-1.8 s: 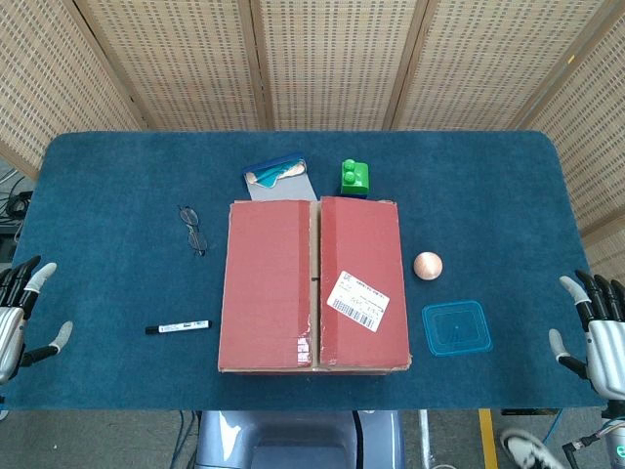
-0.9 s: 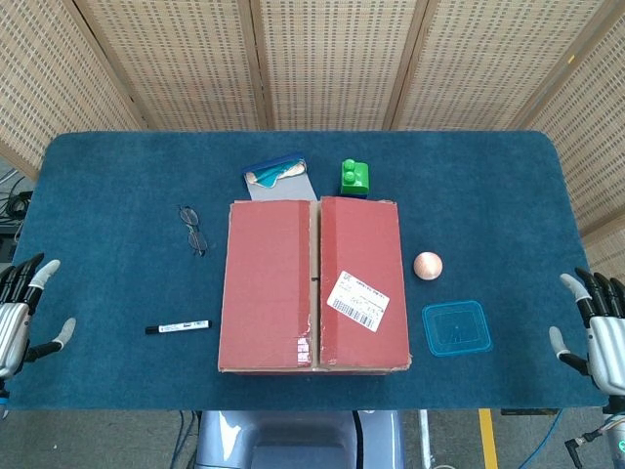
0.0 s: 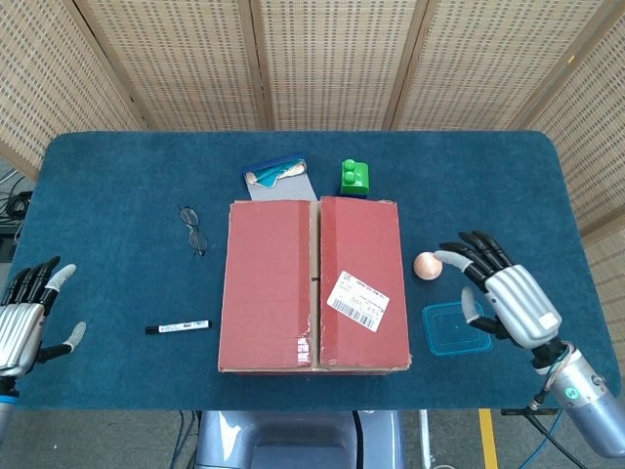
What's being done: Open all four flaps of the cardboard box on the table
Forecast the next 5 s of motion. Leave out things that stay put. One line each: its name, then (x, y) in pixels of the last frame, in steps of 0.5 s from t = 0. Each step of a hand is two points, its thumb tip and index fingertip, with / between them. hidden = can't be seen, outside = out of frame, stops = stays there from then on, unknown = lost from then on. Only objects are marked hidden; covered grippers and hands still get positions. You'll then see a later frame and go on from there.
red cardboard box: (314, 286) (314, 286) (314, 286) (314, 286) (314, 286) (315, 286) (315, 285) (315, 284) (314, 283) (325, 282) (331, 286)
left robot hand: (82, 324)/(73, 268) (86, 325)/(78, 268) (87, 325)/(80, 269) (85, 326)/(78, 270) (83, 327)/(77, 271) (84, 327)/(76, 271) (85, 325)/(77, 269) (85, 323)/(77, 268) (86, 322)/(78, 266) (87, 321)/(79, 266) (93, 315)/(90, 258)
right robot hand: (467, 290)/(436, 254) (393, 307)/(359, 284) (340, 319)/(306, 307) (329, 319)/(300, 313) (331, 313)/(306, 310) (333, 307)/(313, 307) (343, 300)/(324, 300) (363, 287)/(345, 284) (388, 271)/(369, 266) (425, 255)/(403, 245) (467, 249)/(448, 240)

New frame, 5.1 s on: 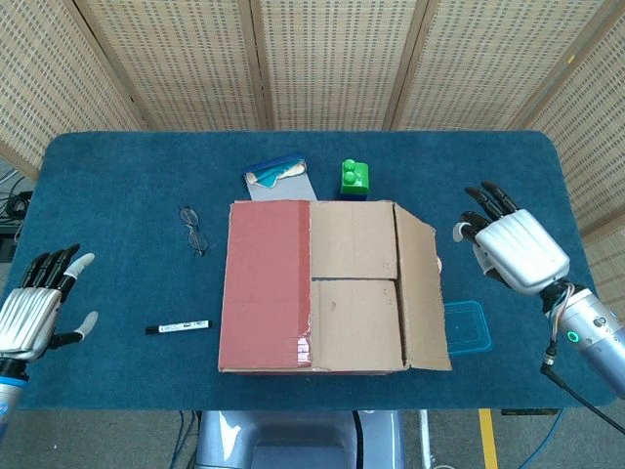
red cardboard box: (332, 287) (334, 287) (334, 287) (334, 287) (334, 287) (334, 287) (334, 286) (333, 285) (331, 284) (322, 283) (297, 283)
left robot hand: (95, 314)/(92, 256) (135, 299)/(149, 239) (186, 286)/(223, 251) (251, 290)/(284, 273) (301, 292)/(329, 288) (308, 292)/(323, 296) (303, 286)/(311, 294) (289, 271)/(297, 274) (259, 260)/(269, 261) (209, 249)/(221, 255) (154, 245)/(168, 251)
right robot hand: (476, 247)/(457, 238) (491, 263)/(468, 221) (517, 280)/(500, 234) (529, 287)/(514, 239) (538, 291)/(526, 242) (544, 291)/(532, 242) (543, 289)/(532, 240) (542, 287)/(531, 237) (537, 285)/(526, 235) (525, 283)/(512, 235) (518, 282)/(505, 234)

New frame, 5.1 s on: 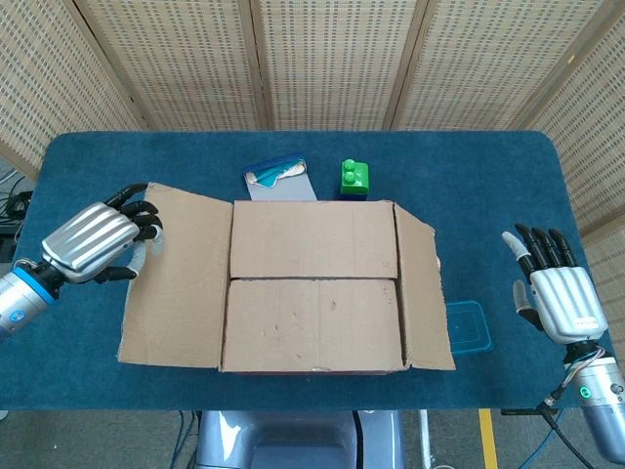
red cardboard box: (290, 283) (306, 287) (310, 288) (310, 288) (310, 288) (310, 288) (310, 288) (310, 275) (310, 259) (310, 269) (310, 271)
left robot hand: (142, 245)/(156, 251) (173, 269)/(185, 229) (212, 280)/(228, 217) (247, 284)/(263, 220) (259, 282)/(274, 218) (258, 275)/(273, 205) (245, 235)/(250, 157) (239, 184)/(232, 111) (232, 163)/(227, 93) (232, 183)/(229, 137) (239, 228)/(234, 198)
right robot hand: (518, 282)/(505, 234) (515, 287)/(502, 239) (516, 289)/(502, 242) (521, 290)/(508, 242) (527, 290)/(516, 242) (531, 290)/(521, 242) (531, 289)/(520, 241) (535, 290)/(524, 242) (540, 291)/(530, 242) (538, 294)/(529, 245) (536, 295)/(526, 247)

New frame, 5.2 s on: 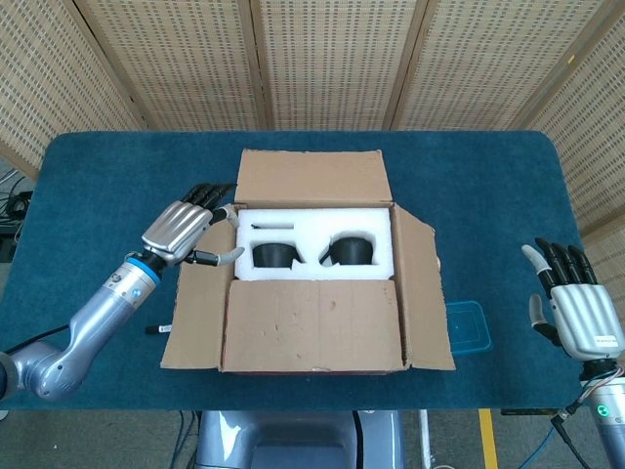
red cardboard box: (310, 271) (310, 271) (310, 271) (310, 271) (310, 271) (310, 271) (310, 277) (311, 293) stops
left robot hand: (242, 249)/(236, 225) (258, 281)/(252, 255) (268, 301)/(263, 273) (270, 308)/(264, 280) (267, 310)/(267, 287) (260, 334)/(272, 313) (253, 389)/(271, 365) (239, 413)/(260, 381) (209, 368)/(229, 320) (138, 315)/(139, 264) (93, 331)/(83, 282)
right robot hand: (535, 296)/(524, 247) (539, 298)/(530, 249) (545, 299)/(536, 249) (545, 298)/(537, 249) (541, 296)/(533, 247) (538, 294)/(529, 245) (536, 293)/(528, 244) (538, 294)/(529, 245) (540, 295)/(532, 246) (540, 300)/(532, 253) (534, 314)/(526, 267)

